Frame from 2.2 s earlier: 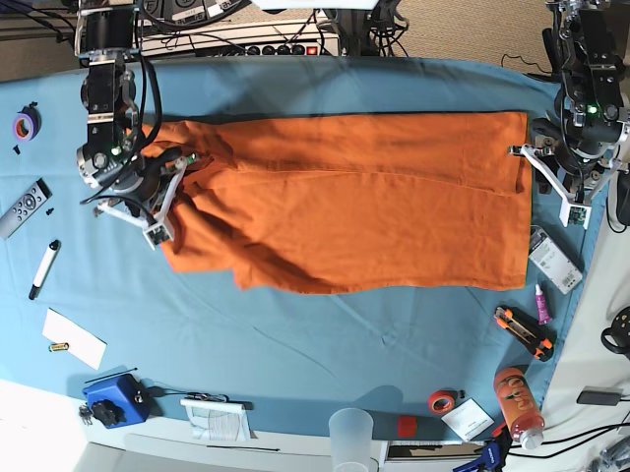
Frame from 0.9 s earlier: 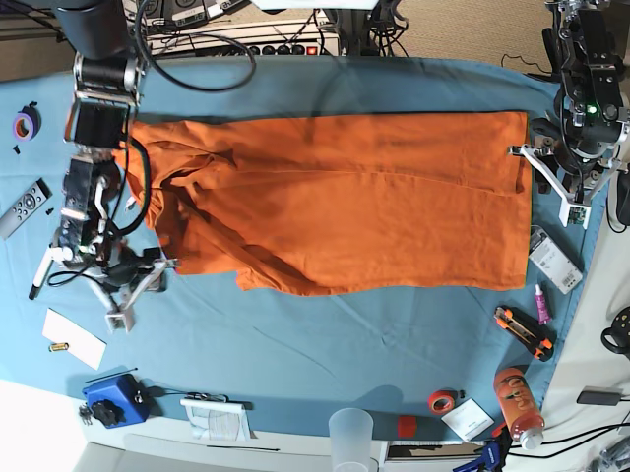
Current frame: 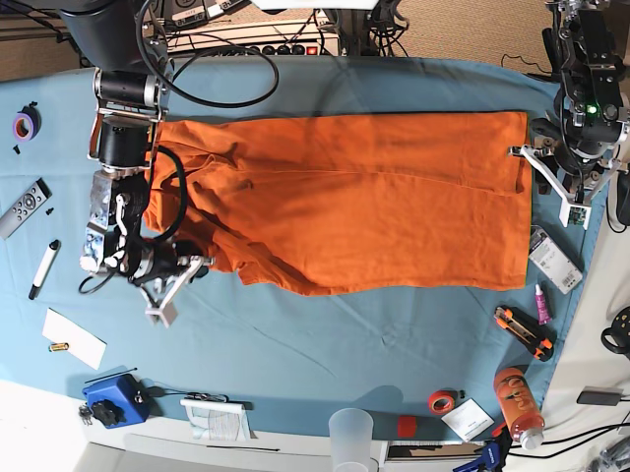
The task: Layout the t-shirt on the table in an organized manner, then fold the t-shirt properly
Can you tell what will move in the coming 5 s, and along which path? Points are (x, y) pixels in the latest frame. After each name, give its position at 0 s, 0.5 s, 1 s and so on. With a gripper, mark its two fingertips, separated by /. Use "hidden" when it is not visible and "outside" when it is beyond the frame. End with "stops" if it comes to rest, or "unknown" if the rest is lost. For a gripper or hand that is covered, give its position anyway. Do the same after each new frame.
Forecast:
orange t-shirt: (346, 201) (332, 204) (331, 204) (331, 204) (329, 203) (327, 203) (324, 188) (320, 177) (317, 172) stops
robot's left gripper: (565, 199)/(545, 197) (565, 199)/(545, 197) (539, 271)/(510, 266) (525, 291)/(500, 287) (511, 284)/(509, 283) (513, 285)/(511, 285) (532, 246)/(530, 246) (530, 207)/(528, 207) (528, 180)/(526, 180) (525, 162)/(524, 162) (539, 163)/(511, 157)
robot's right gripper: (208, 261)/(207, 261) (196, 314)/(195, 314) (189, 301)/(189, 301) (183, 299)/(182, 299) (182, 299)/(181, 299) (183, 309)/(183, 309) (160, 264)/(160, 264) (135, 224)/(135, 224) (134, 194)/(133, 194) (130, 173)/(130, 173) (138, 160)/(126, 162)

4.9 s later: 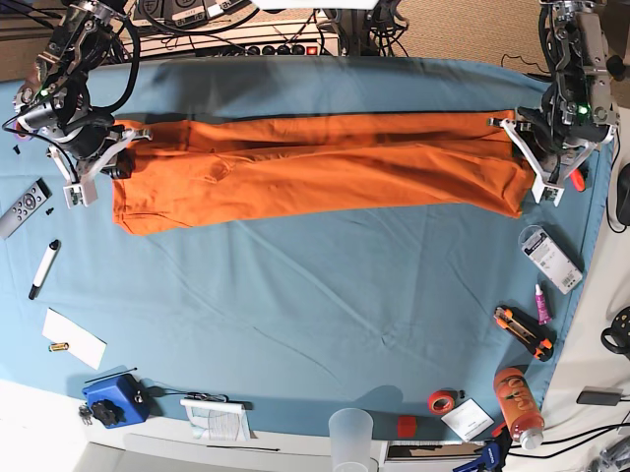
orange t-shirt: (315, 168) (315, 168) (316, 168) (314, 169) (311, 169) (299, 171) (254, 174) (249, 174) stops
robot's left gripper: (537, 161)/(514, 157) (532, 186)/(502, 182) (522, 166)/(494, 168) (499, 161)/(494, 162) (513, 180)/(509, 180) (427, 169)/(423, 167) (313, 181)/(309, 179) (276, 184)/(265, 177) (327, 212)/(301, 198) (356, 183)/(355, 182) (356, 183)/(355, 183)
robot's right gripper: (133, 164)/(130, 164) (138, 160)/(126, 162) (138, 160)/(125, 162) (138, 161)/(125, 163) (137, 167)/(125, 168) (135, 183)/(122, 185) (113, 189)/(100, 190) (82, 183)/(70, 182) (82, 183)/(70, 182) (64, 190)/(52, 189) (71, 174)/(48, 174)

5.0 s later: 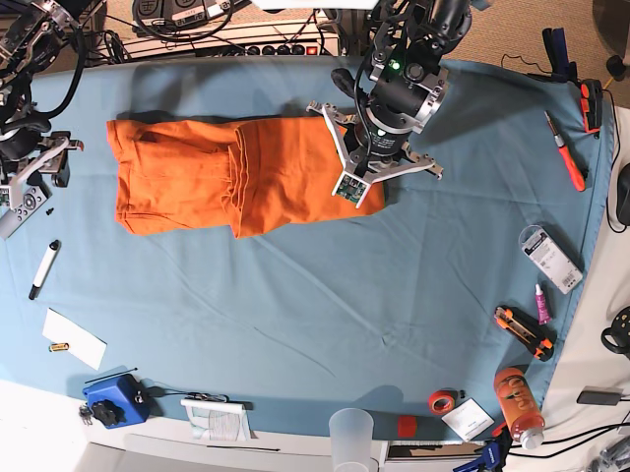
orange t-shirt: (247, 174) (247, 174) (248, 174) (249, 174) (228, 178) (180, 187) (199, 182) (211, 180) (221, 179) (222, 177) (222, 173)
robot's left gripper: (356, 183)/(355, 183) (355, 184)/(355, 183) (352, 187)/(351, 186) (352, 187)/(351, 186) (357, 180)/(356, 179) (421, 171)/(420, 171) (502, 171)/(501, 171) (500, 171)/(499, 171) (500, 172)/(499, 172) (493, 173)/(492, 173) (491, 180)/(490, 180)
robot's right gripper: (71, 174)/(48, 174) (109, 184)/(93, 181) (153, 178)/(137, 176) (165, 176)/(162, 176) (107, 183)/(104, 183) (88, 222)/(84, 222) (170, 216)/(167, 217) (236, 193)/(232, 196) (252, 185)/(237, 197) (155, 237)/(154, 237) (215, 136)/(215, 136)

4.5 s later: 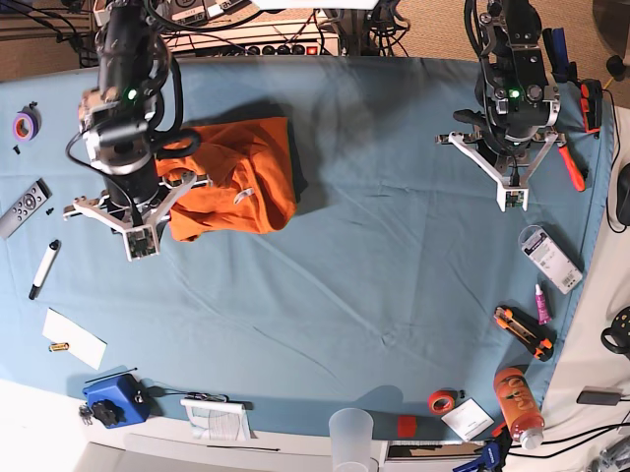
robot's left gripper: (493, 173)/(492, 173) (491, 180)/(490, 180) (487, 181)/(486, 181) (468, 193)/(467, 193) (468, 193)/(467, 193) (468, 192)/(467, 192) (488, 186)/(487, 186) (518, 131)/(517, 131) (527, 41)/(526, 41) outside outside
robot's right gripper: (155, 237)/(154, 237) (215, 136)/(215, 136) (206, 180)/(206, 180) (214, 175)/(214, 175) (217, 200)/(217, 200) (164, 161)/(164, 161) (154, 173)/(154, 173) (154, 137)/(153, 137) (173, 35)/(173, 36) outside outside

